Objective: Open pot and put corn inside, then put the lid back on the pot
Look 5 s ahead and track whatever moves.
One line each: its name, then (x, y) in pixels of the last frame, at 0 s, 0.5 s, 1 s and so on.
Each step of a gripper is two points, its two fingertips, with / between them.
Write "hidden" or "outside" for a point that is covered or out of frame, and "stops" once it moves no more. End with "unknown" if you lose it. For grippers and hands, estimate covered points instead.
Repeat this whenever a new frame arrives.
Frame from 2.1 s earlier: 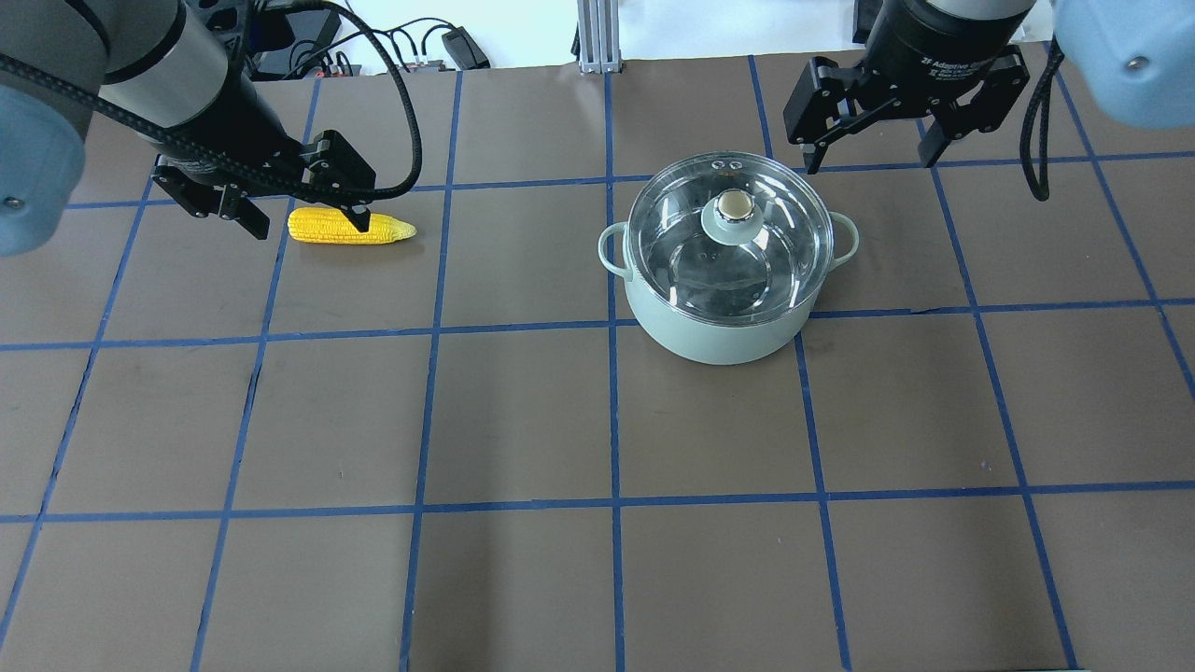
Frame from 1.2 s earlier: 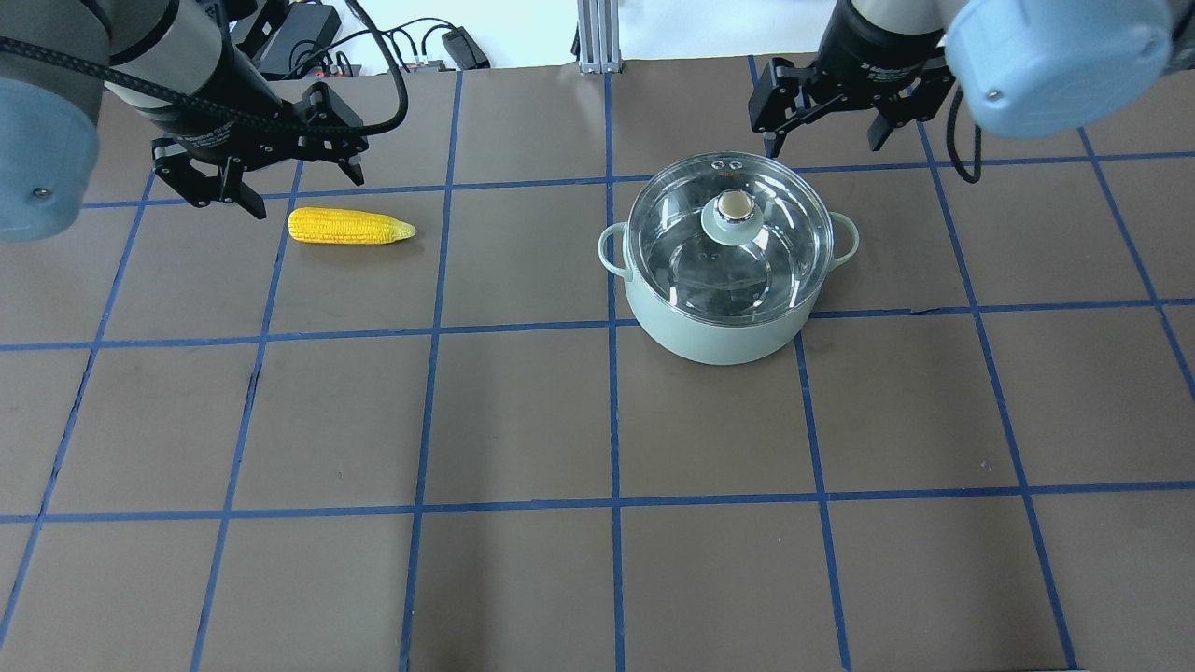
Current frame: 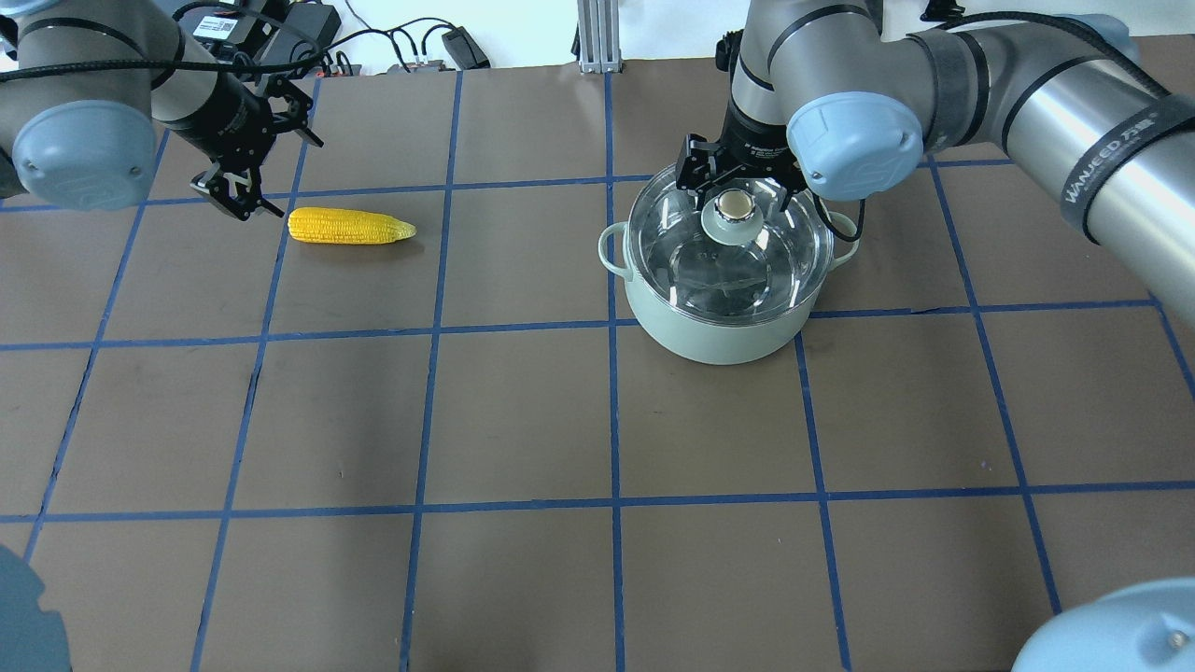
yellow corn cob: (349, 226) (349, 226) (349, 226) (349, 226) (347, 231) (349, 233) (353, 223) (353, 204) (437, 167) (536, 146) (666, 168)
glass pot lid with knob: (730, 237) (730, 237) (733, 235) (743, 211) (827, 183) (984, 169) (1078, 186) (1088, 190) stops
robot's left gripper: (280, 212)/(314, 148) (284, 243)/(309, 184) (306, 256)/(324, 200) (321, 267)/(333, 213) (317, 253)/(326, 199) (319, 248)/(327, 194) (330, 242)/(333, 213) (328, 225)/(331, 198) (394, 177)/(395, 152) (499, 162)/(500, 134) (631, 184)/(634, 155)
robot's right gripper: (700, 204)/(775, 207) (709, 207)/(762, 209) (715, 205)/(754, 207) (720, 179)/(761, 179) (797, 149)/(841, 144) (957, 132)/(1004, 124) (1064, 153)/(1110, 145) (1071, 159)/(1117, 150) stops

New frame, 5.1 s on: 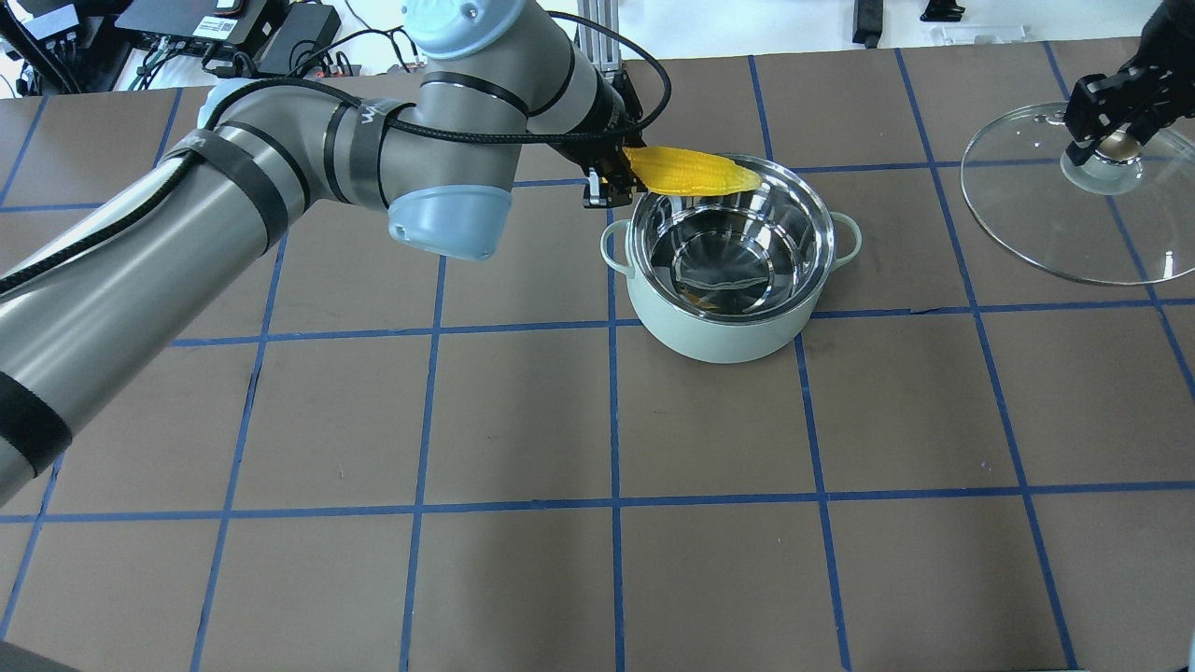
yellow corn cob: (687, 172) (741, 218) (745, 247) (736, 259) (728, 255) (717, 259) stops
glass pot lid with knob: (1089, 194) (1087, 194) (1086, 194) (1084, 188) (1060, 168) (985, 157) (886, 162) (806, 178) (748, 208) (728, 230) (730, 233)
robot's left gripper: (645, 190)/(648, 161) (695, 230)/(699, 202) (701, 254)/(705, 226) (701, 256)/(711, 194) (693, 238)/(716, 162) (632, 211)/(682, 144) (474, 185)/(538, 133) (359, 189)/(441, 156) (313, 190)/(401, 163) (272, 191)/(365, 182) (274, 191)/(365, 183)
robot's right gripper: (1071, 161)/(1116, 153) (1070, 161)/(1115, 152) (1068, 162)/(1113, 153) (1067, 158)/(1113, 150) (1043, 130)/(1090, 121) (966, 121)/(1013, 115) (861, 121)/(908, 120) (776, 135)/(821, 136) (727, 171)/(770, 170) (708, 198)/(748, 197) (711, 203)/(751, 200)

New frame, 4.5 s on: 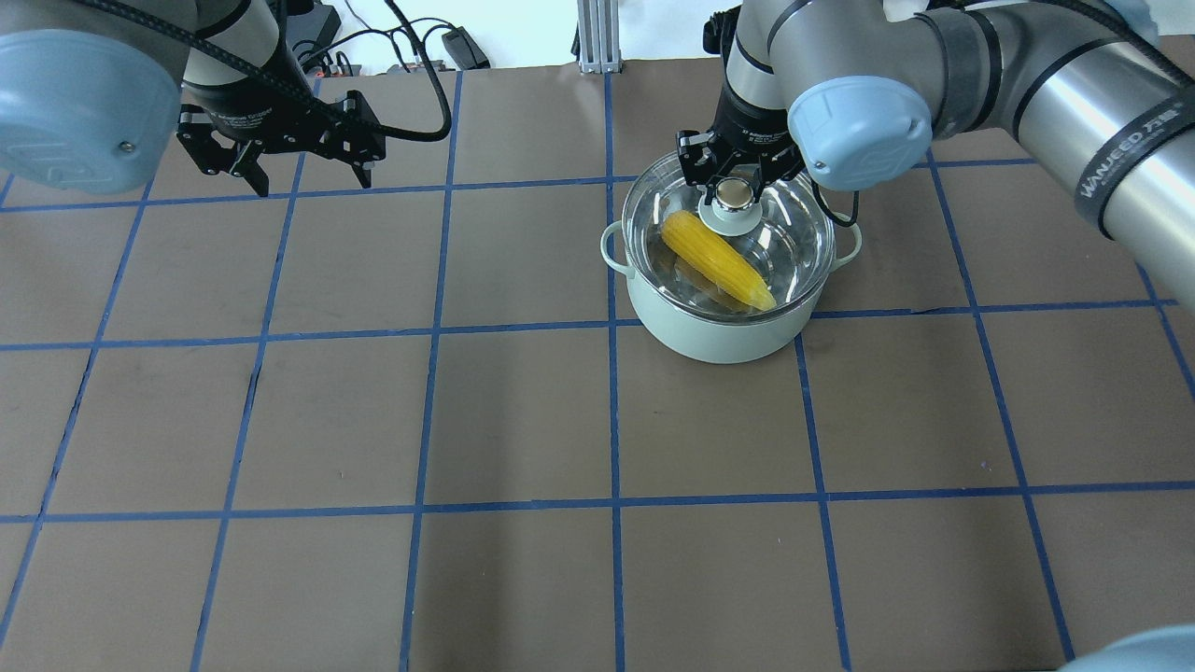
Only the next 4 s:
robot's left gripper: (272, 190)/(365, 181) (274, 192)/(365, 184) (272, 191)/(363, 183) (267, 190)/(360, 182) (270, 191)/(362, 183) (271, 191)/(363, 183) (292, 189)/(383, 177) stops
robot's right gripper: (708, 197)/(748, 196) (711, 203)/(750, 200) (712, 205)/(751, 202) (712, 209)/(751, 206) (700, 194)/(765, 189) (716, 143)/(801, 136) (792, 131)/(892, 114) (811, 137)/(912, 119) (805, 136)/(906, 119)

